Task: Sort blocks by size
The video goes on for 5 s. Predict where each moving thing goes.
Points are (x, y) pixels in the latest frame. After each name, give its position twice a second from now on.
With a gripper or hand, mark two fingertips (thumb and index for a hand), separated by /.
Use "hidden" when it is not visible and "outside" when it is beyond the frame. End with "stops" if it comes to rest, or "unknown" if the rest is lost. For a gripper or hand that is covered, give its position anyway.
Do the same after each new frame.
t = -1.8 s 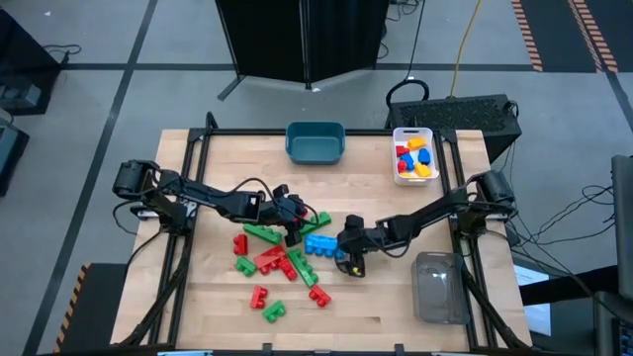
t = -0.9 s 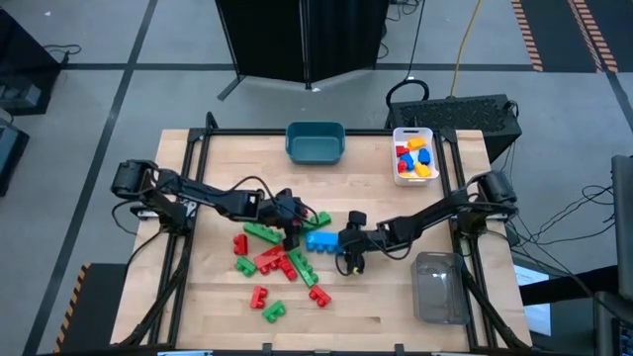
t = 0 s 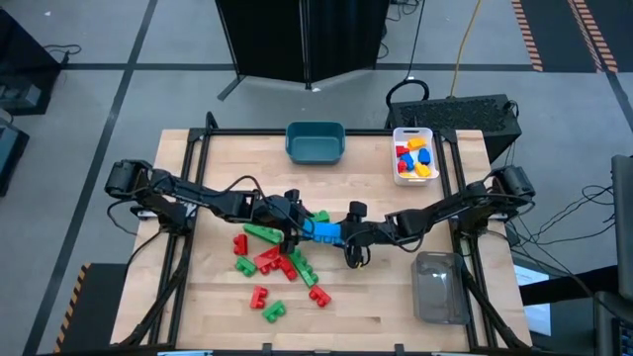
long blue block: (322, 232) (321, 231) (320, 230) (320, 227) (317, 203) (310, 148) stops
robot's left gripper: (314, 217)/(313, 237) (316, 220)/(314, 242) (314, 216)/(313, 243) (314, 221)/(313, 238) (309, 190)/(312, 206) (301, 144)/(305, 158) (306, 136)/(310, 148) (309, 128)/(313, 144) (295, 134)/(301, 151) (301, 164)/(304, 182) (310, 183)/(311, 201)
robot's right gripper: (333, 243)/(335, 227) (331, 241)/(333, 225) (329, 241)/(331, 225) (328, 242)/(330, 226) (336, 231)/(343, 212) (339, 225)/(347, 206) (339, 223)/(348, 205) (338, 217)/(346, 199) (326, 220)/(327, 201) (323, 223)/(323, 205) (322, 225)/(320, 212)

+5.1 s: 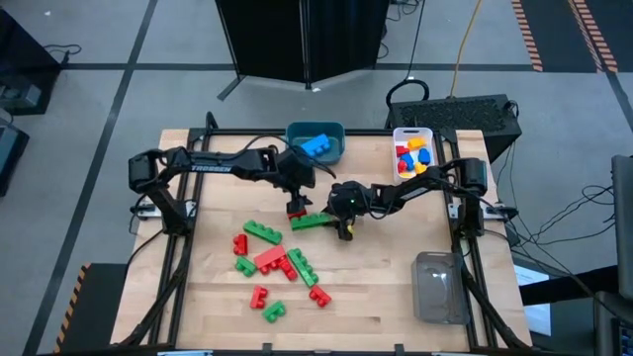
long green block: (311, 221) (314, 233) (315, 237) (316, 238) (317, 239) (319, 234) (321, 218) (319, 179) (315, 145) (311, 135) (310, 142)
robot's left gripper: (309, 183)/(311, 201) (306, 183)/(307, 202) (302, 195)/(302, 214) (310, 214)/(304, 234) (318, 218)/(309, 236) (315, 221)/(309, 235) (314, 216)/(311, 225) (313, 173)/(313, 182) (306, 137)/(308, 145) (303, 135)/(306, 144) (300, 136)/(304, 147)
robot's right gripper: (322, 224)/(321, 213) (321, 219)/(321, 212) (325, 220)/(325, 218) (323, 238)/(325, 225) stops

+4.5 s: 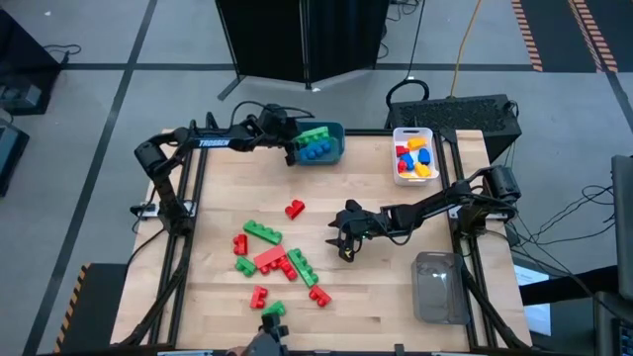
long green block: (262, 232) (262, 232) (262, 232) (262, 232) (263, 232) (264, 231) (267, 228) (272, 221) (285, 194) (305, 155) (314, 147)
operator's hand: (252, 353)/(246, 347) outside outside outside outside outside outside outside outside outside (287, 350)/(282, 337)
robot's left gripper: (303, 135)/(306, 144) (300, 136)/(304, 147) (288, 170)/(288, 183) (268, 212)/(265, 224) (266, 224)/(262, 236) (264, 224)/(260, 236) (270, 223)/(267, 233) (273, 221)/(270, 230) (285, 200)/(284, 209) (304, 150)/(305, 160) (315, 141)/(317, 150)

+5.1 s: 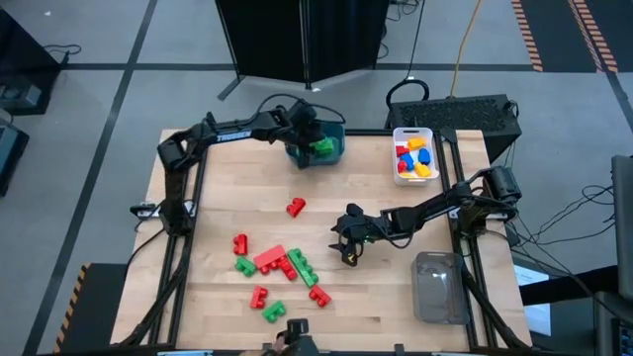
robot's left gripper: (315, 142)/(317, 151) (309, 143)/(311, 152) (307, 136)/(309, 151) (303, 152)/(303, 168) (303, 197)/(299, 213) (310, 228)/(302, 243) (311, 243)/(301, 257) (309, 255)/(298, 267) (310, 248)/(300, 261) (306, 252)/(295, 265) (305, 252)/(295, 265)

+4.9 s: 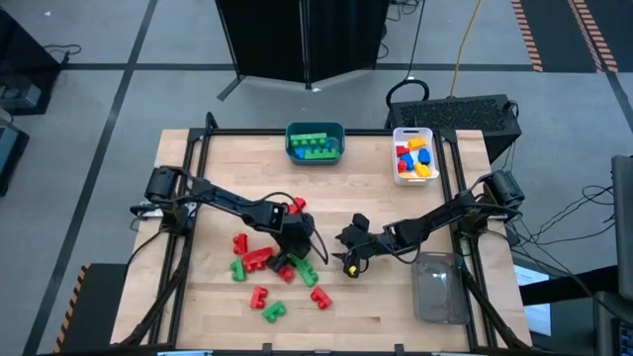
long green block: (304, 268) (308, 262) (313, 233) (324, 185) (313, 141) (313, 145) (311, 137) stops
robot's left gripper: (305, 253)/(295, 265) (306, 249)/(300, 258) (307, 224)/(303, 233) (317, 179)/(315, 188) (305, 137)/(305, 146) (305, 142)/(304, 151) (300, 130)/(300, 145) (286, 151)/(286, 166) (287, 178)/(288, 193) (285, 214)/(286, 230) (281, 232)/(283, 249)

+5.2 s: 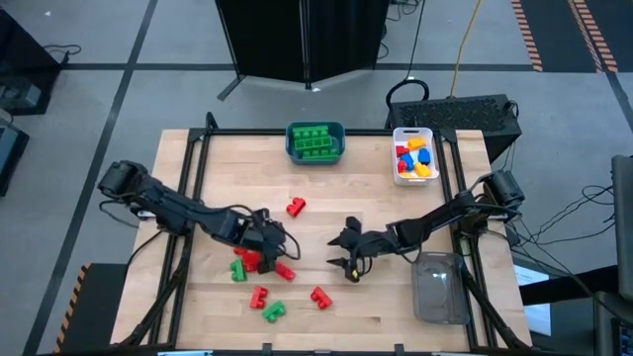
long red block: (258, 259) (258, 259) (258, 259) (258, 258) (257, 257) (257, 256) (266, 257) (279, 252) (292, 244) stops
robot's left gripper: (280, 235)/(282, 252) (275, 239)/(278, 255) (270, 253)/(270, 271) (259, 256)/(261, 274) (253, 250)/(257, 267) (250, 248)/(254, 263) (257, 254)/(259, 267) (275, 244)/(277, 256) (293, 231)/(295, 243) (299, 229)/(300, 240) (291, 231)/(294, 251)
robot's right gripper: (327, 261)/(328, 245) (310, 271)/(310, 255) (288, 273)/(287, 257) (268, 262)/(267, 243) (266, 256)/(264, 236) (274, 257)/(273, 238) (289, 263)/(287, 244) (312, 267)/(311, 247) (320, 264)/(322, 245) (343, 254)/(348, 235) (346, 261)/(350, 243)

